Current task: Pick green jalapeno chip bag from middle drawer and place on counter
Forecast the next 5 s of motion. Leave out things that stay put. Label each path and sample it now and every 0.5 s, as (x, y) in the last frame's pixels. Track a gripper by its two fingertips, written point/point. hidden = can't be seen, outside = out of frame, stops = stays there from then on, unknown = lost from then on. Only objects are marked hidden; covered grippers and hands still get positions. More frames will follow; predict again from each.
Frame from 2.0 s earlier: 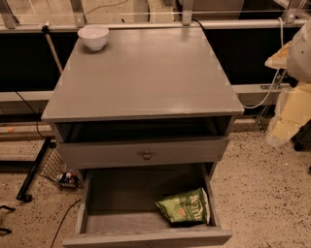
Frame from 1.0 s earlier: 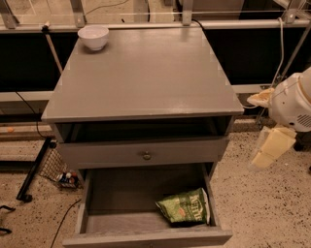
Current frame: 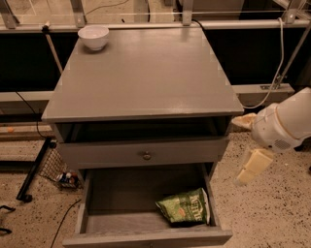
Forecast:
robot gripper: (232, 121)/(235, 184) (225, 128)/(229, 189) (219, 133)/(222, 192) (219, 143)/(219, 198) (217, 150)/(215, 203) (213, 156)/(210, 206) (208, 160)/(206, 209) (201, 165)/(200, 213) (199, 167)/(199, 214) (198, 169)/(198, 215) (196, 172)/(197, 217)

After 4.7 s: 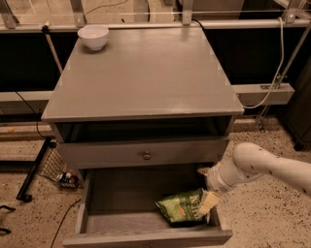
green jalapeno chip bag: (185, 207) (185, 207) (185, 207) (185, 208) (184, 210) (186, 205) (187, 200) (185, 198) (185, 197) (187, 191) (190, 184)
robot gripper: (197, 170)/(198, 216) (196, 173)/(196, 217) (194, 176)/(195, 218) (192, 182)/(193, 215) (191, 192)/(190, 206) (193, 193)/(192, 201) (194, 191)/(194, 197) (195, 188)/(195, 194) (195, 186)/(196, 192) (199, 179)/(200, 187) (203, 171)/(205, 179)

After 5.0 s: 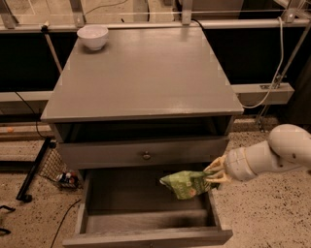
green jalapeno chip bag: (190, 184) (192, 177) (195, 170) (200, 159) (204, 147) (202, 134) (198, 121) (198, 108) (195, 97) (191, 91) (188, 86)
robot gripper: (203, 171)/(205, 179) (206, 163)/(207, 170) (209, 155)/(211, 163) (215, 143)/(217, 152) (220, 131)/(223, 139) (218, 116)/(221, 125) (213, 100)/(216, 110) (209, 84)/(211, 95) (201, 71)/(204, 80) (195, 64)/(199, 73) (190, 59)/(193, 68)

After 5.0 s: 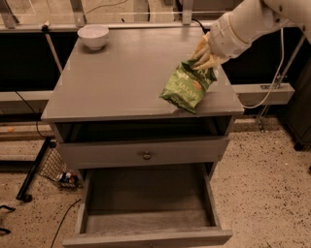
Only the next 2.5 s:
robot gripper: (190, 59)/(193, 68) (188, 59)/(191, 69) (186, 60)/(190, 69) (186, 57)/(191, 73) (189, 46)/(198, 82) (192, 36)/(206, 91)

